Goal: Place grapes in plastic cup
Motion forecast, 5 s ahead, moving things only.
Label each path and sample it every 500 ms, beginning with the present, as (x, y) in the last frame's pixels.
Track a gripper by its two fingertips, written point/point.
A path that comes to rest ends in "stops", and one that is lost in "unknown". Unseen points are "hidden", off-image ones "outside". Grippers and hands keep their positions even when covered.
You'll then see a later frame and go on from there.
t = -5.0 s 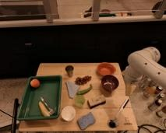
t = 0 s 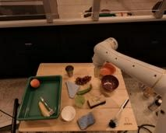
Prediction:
robot's right gripper: (96, 76)/(93, 60) (95, 75)/(93, 59) (93, 73)/(92, 58) (92, 72)/(91, 58) (92, 72)/(91, 57) (90, 73)/(89, 59) (88, 76)/(85, 63) (87, 80)/(84, 66) (86, 81)/(83, 68) (85, 83)/(81, 70) (86, 84)/(83, 71)

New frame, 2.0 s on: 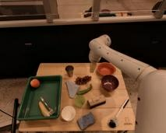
bunch of dark red grapes: (83, 80) (83, 80) (83, 80) (83, 80) (83, 80) (83, 80) (83, 80) (83, 80) (83, 79) (83, 77) (83, 76)
robot's right gripper: (92, 72)/(91, 57) (90, 73)/(89, 59) (88, 76)/(85, 63) (87, 80)/(84, 66) (86, 81)/(83, 68) (85, 83)/(81, 70) (86, 84)/(83, 71) (86, 83)/(84, 74) (86, 80)/(85, 77) (85, 79)/(85, 78) (84, 77)/(84, 76)

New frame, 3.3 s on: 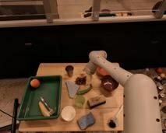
bunch of dark red grapes: (83, 80) (83, 79) (83, 78) (83, 77) (83, 76) (83, 74) (83, 73) (83, 72) (83, 71) (83, 70) (84, 69)
robot's right gripper: (87, 84)/(83, 72) (86, 81)/(84, 76) (86, 79)/(85, 78) (84, 78)/(84, 77) (84, 74)/(84, 73) (84, 71)/(83, 68) (83, 70)/(83, 68) (83, 69)/(83, 68) (84, 68)/(83, 67) (84, 68)/(84, 66) (85, 66)/(84, 65)

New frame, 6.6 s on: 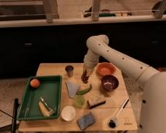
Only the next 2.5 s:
bunch of dark red grapes: (85, 77) (83, 81) (81, 85) (80, 90) (79, 93) (79, 95)
robot's right gripper: (86, 75)/(85, 74) (84, 79)/(82, 78) (82, 83)/(80, 82) (81, 88)/(79, 87) (81, 92)/(77, 89) (87, 97)/(72, 89)

